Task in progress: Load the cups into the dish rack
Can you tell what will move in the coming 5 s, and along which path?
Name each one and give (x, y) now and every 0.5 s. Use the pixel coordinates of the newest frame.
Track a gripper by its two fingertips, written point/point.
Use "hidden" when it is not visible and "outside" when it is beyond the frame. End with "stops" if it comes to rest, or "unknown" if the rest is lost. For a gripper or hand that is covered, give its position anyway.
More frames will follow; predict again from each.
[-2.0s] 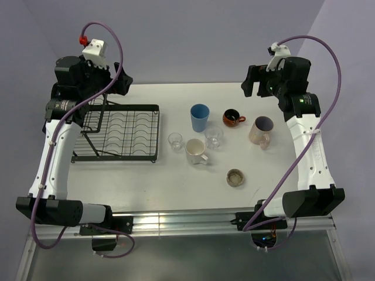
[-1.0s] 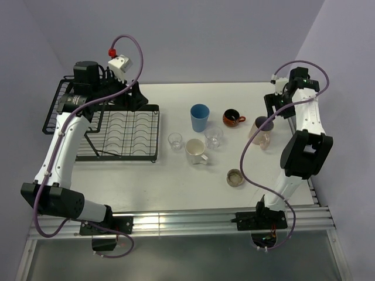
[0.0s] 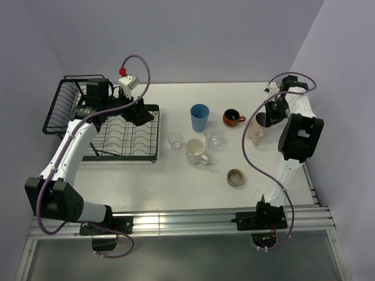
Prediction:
pink mug: (258, 127) (254, 120) (237, 102) (210, 95) (191, 103) (183, 111) (177, 116) (176, 117) (176, 119) (162, 128) (143, 132)
robot's left gripper: (142, 109)/(154, 118) (142, 112)/(153, 123) (144, 100)/(153, 119) (171, 112)/(177, 134) (176, 113)/(181, 131) (182, 118)/(182, 134) (186, 118)/(185, 129) (188, 122)/(187, 128) (187, 124)/(186, 128) (175, 130)/(174, 134) (155, 143)/(153, 147)
robot's right gripper: (266, 127)/(267, 127) (262, 125)/(264, 125) (242, 96)/(243, 96) (206, 94)/(206, 96) (189, 109)/(189, 110) (183, 115)/(183, 116) (179, 121)/(179, 122) (178, 123)/(178, 124) (176, 122)/(177, 127) (182, 116)/(186, 127) (199, 103)/(205, 112)

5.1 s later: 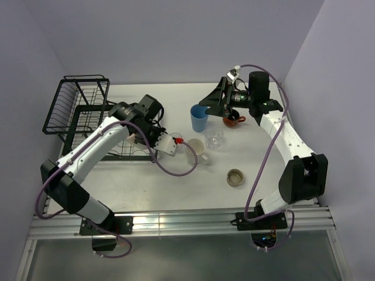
pink mug: (139, 133) (131, 132) (124, 132) (117, 133) (109, 134) (105, 134) (104, 133) (105, 123) (103, 119) stops
robot's left gripper: (152, 140)/(150, 144) (142, 134)/(140, 138) (134, 133)/(132, 137) (127, 136)/(126, 139) (120, 132)/(119, 136) (115, 135)/(114, 138) (116, 131)/(115, 134) (117, 124)/(116, 127) (114, 120)/(113, 123) stops

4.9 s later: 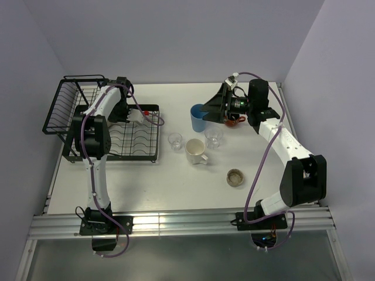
robot's left gripper: (113, 119)/(112, 122) (112, 119)/(111, 122) (110, 117)/(108, 121) (109, 111)/(106, 121) (117, 109)/(112, 122) (136, 103)/(129, 118) (144, 96)/(143, 117) (150, 110)/(156, 133) (150, 122)/(156, 144) (149, 127)/(155, 149) (147, 130)/(153, 152)
robot's right gripper: (200, 109)/(203, 118) (200, 109)/(203, 118) (200, 109)/(202, 118) (200, 109)/(202, 118) (200, 109)/(202, 118) (200, 112)/(204, 120) (208, 109)/(219, 110) (198, 128)/(211, 122) (190, 142)/(199, 134) (194, 144)/(200, 138) (196, 144)/(196, 144)

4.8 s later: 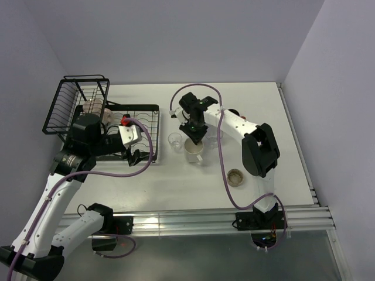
white mug: (194, 151) (193, 149) (191, 131) (189, 112) (192, 109) (192, 112) (189, 113) (186, 115) (184, 115) (181, 119) (162, 124)
robot's left gripper: (147, 130)/(154, 152) (146, 128)/(153, 150) (147, 102)/(155, 126) (172, 109)/(175, 133) (182, 107)/(185, 128) (189, 111)/(191, 128) (197, 112)/(198, 126) (200, 116)/(200, 127) (201, 117)/(201, 121) (198, 119)/(198, 123) (183, 126)/(183, 130)
robot's right gripper: (196, 145)/(197, 143) (199, 143)/(200, 142) (199, 119)/(200, 119) (193, 116)/(194, 116) (194, 112)/(193, 113) (192, 117)/(191, 118) (189, 118)/(189, 119) (187, 120)/(187, 120) (186, 120)/(186, 121) (186, 119)/(184, 126) (185, 116)/(187, 127)

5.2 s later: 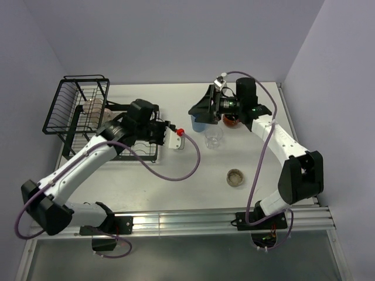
white mug: (150, 127) (137, 126) (125, 128) (115, 132) (108, 134) (104, 135) (100, 136) (97, 135) (95, 135) stops
robot's left gripper: (172, 130)/(172, 134) (157, 128)/(156, 132) (141, 130)/(140, 134) (126, 133)/(125, 136) (120, 136)/(119, 139) (116, 137)/(116, 139) (112, 138)/(111, 141) (109, 139)/(108, 142) (107, 139)/(106, 142) (105, 138)/(104, 141) (106, 135)/(104, 141)
robot's right gripper: (189, 112)/(195, 120) (196, 113)/(205, 119) stops

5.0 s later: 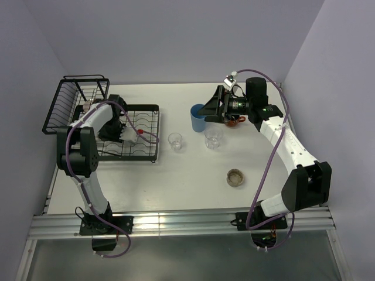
blue plastic cup: (200, 118) (200, 118) (200, 118) (200, 118) (200, 118) (200, 118) (199, 117) (203, 98) (210, 82) (208, 94) (185, 122)
robot's left gripper: (106, 136)/(104, 141) (121, 127)/(118, 134) (145, 106)/(143, 118) (155, 99)/(162, 117) (156, 108)/(165, 123) (155, 109)/(164, 123) (154, 112)/(164, 124) (145, 104)/(158, 114) (136, 96)/(148, 100) (141, 98)/(144, 98) (156, 109)/(154, 108)
robot's right gripper: (197, 113)/(204, 119) (197, 113)/(205, 119) (200, 114)/(210, 118) (211, 110)/(227, 109) (204, 102)/(220, 99) (200, 115)/(212, 113) (206, 116)/(206, 115) (209, 96)/(210, 96) (229, 66)/(230, 65) (220, 88)/(221, 87) (193, 122)/(194, 121)

